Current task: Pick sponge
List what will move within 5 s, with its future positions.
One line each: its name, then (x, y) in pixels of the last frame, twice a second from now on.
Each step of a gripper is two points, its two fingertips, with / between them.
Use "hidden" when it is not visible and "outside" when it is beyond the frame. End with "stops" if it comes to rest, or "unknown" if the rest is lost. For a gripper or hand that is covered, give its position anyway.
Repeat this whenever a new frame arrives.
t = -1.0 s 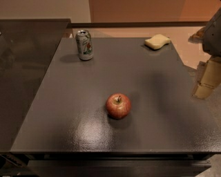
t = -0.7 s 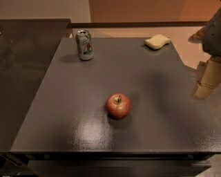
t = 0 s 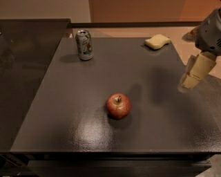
robot gripper: (182, 89)/(183, 38) (169, 80)/(178, 38) (159, 70)/(176, 39) (156, 63)/(173, 41) (156, 54)/(170, 40) (154, 53)/(168, 39) (149, 54)/(161, 39) (148, 50)/(159, 38) (152, 45)/(157, 39) (154, 44)/(158, 38) (158, 43)/(161, 38)

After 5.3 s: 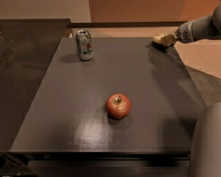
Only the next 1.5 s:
yellow sponge: (164, 41) (166, 39) (168, 33) (170, 28)
robot gripper: (160, 42)/(164, 37) (163, 39)/(166, 34) (166, 32)/(169, 27) (169, 27)/(171, 21)

